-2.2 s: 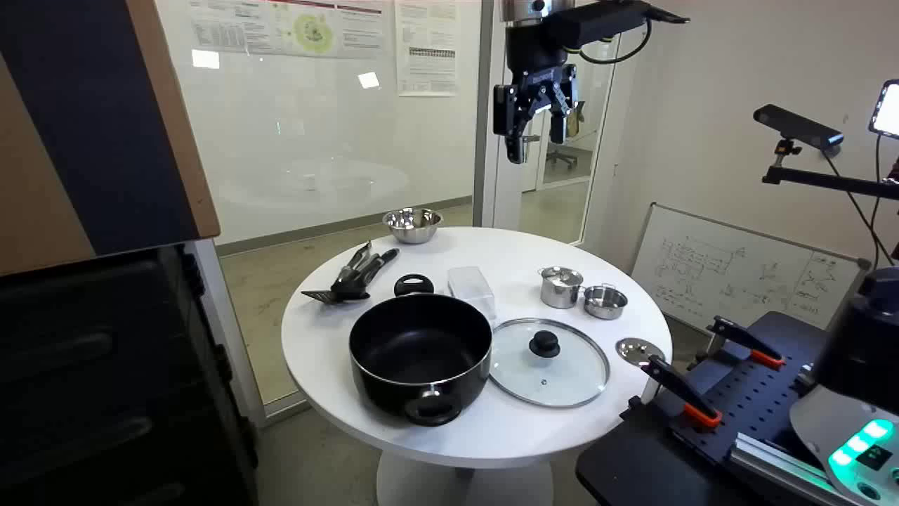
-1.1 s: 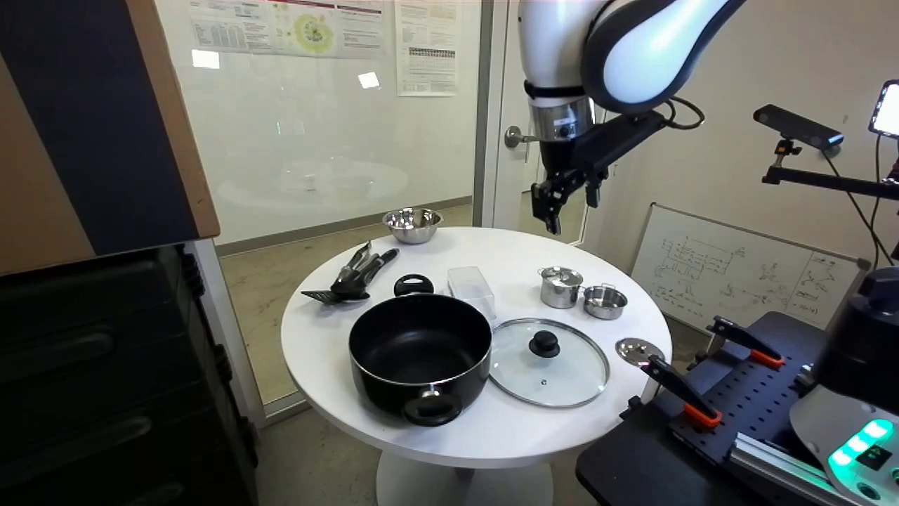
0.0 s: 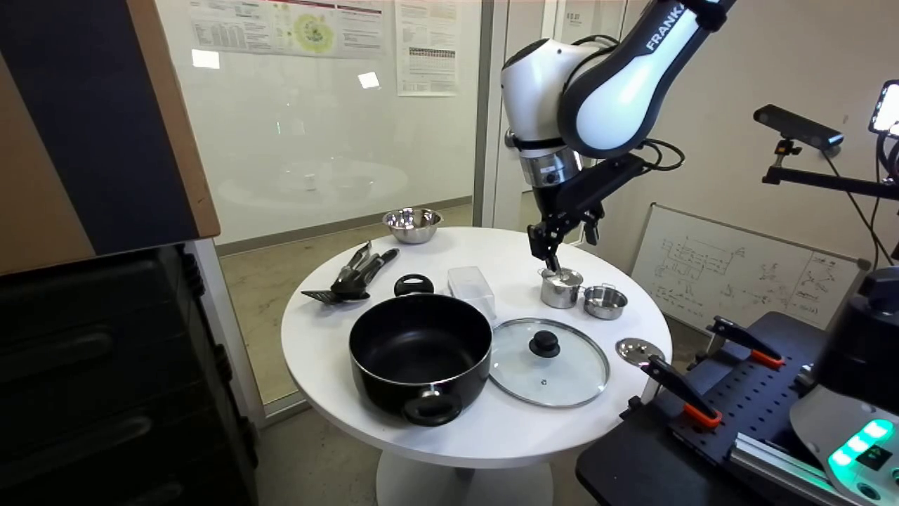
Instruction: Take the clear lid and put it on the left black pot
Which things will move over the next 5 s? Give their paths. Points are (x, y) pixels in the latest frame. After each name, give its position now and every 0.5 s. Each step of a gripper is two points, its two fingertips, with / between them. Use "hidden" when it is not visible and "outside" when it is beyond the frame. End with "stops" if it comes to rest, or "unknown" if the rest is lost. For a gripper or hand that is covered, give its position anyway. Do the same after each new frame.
gripper: (589, 243)/(555, 269) (597, 261)/(565, 282) (603, 288)/(575, 311) (593, 303)/(566, 328) (583, 302)/(557, 327) (582, 320)/(557, 345) (565, 330)/(539, 355) (559, 328)/(534, 352) (555, 329)/(529, 352) (549, 332)/(525, 355) (549, 335)/(526, 356)

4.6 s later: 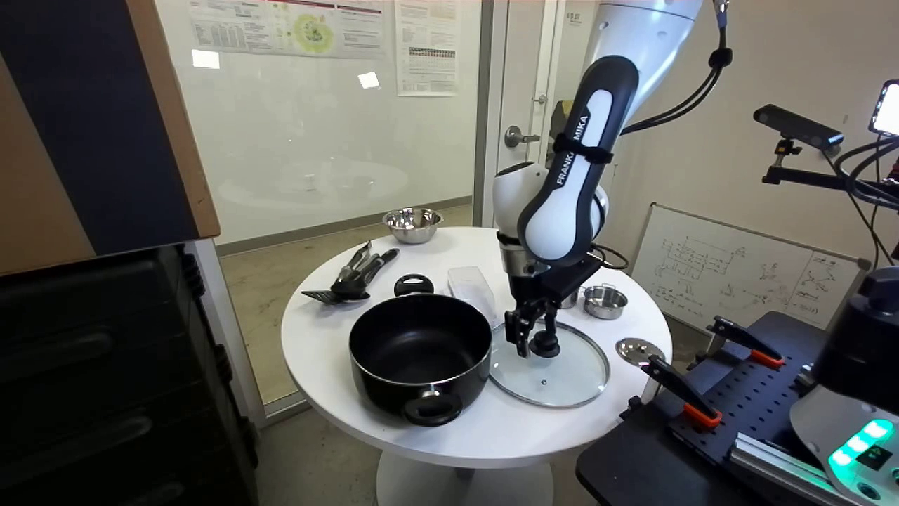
gripper: (549, 333)/(525, 356) (548, 337)/(527, 356) (543, 337)/(530, 348) (544, 338)/(531, 349) (548, 345)/(536, 356) (557, 341)/(538, 358) (567, 339)/(542, 363) (562, 350)/(547, 365) (561, 350)/(548, 362) (554, 342)/(541, 354) (557, 329)/(545, 340)

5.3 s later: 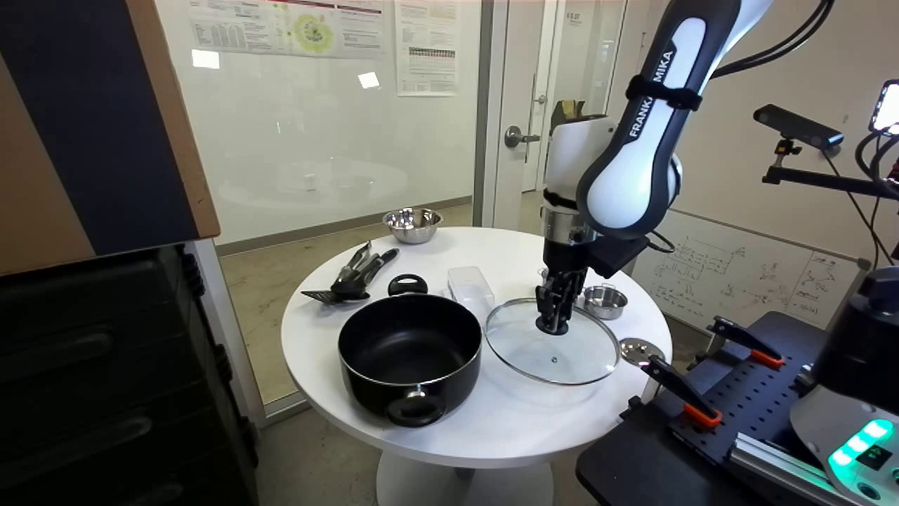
clear glass lid with black knob: (552, 340) (549, 316) (532, 309) (508, 320) (484, 329) (456, 332) (433, 335) (416, 337) (408, 337) stops
gripper: (562, 319)/(549, 329) (560, 294)/(547, 303) (543, 287)/(529, 297) (522, 294)/(509, 306) (494, 302)/(481, 314) (468, 304)/(453, 317) (445, 306)/(429, 320) (430, 310)/(413, 324) (422, 308)/(404, 322) stops

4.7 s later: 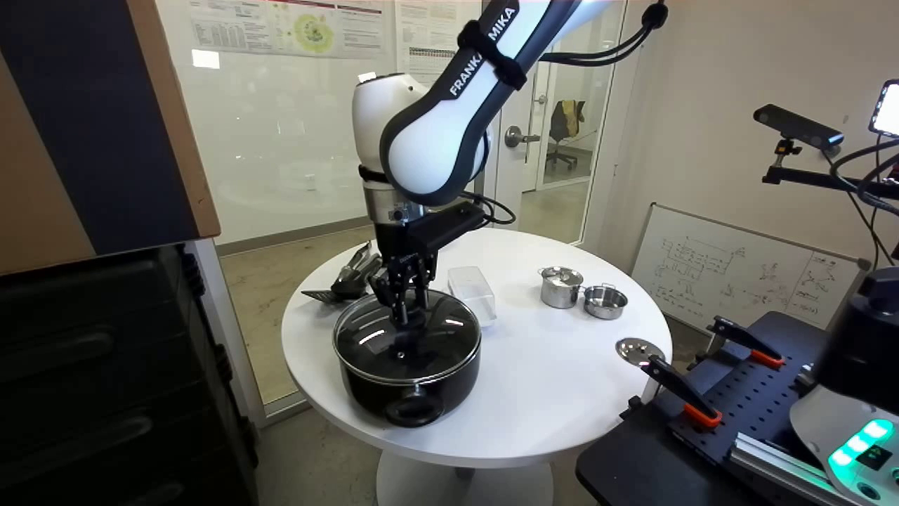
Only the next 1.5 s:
gripper: (421, 306)/(403, 320) (426, 303)/(403, 321) (432, 296)/(398, 322) (449, 294)/(420, 320)

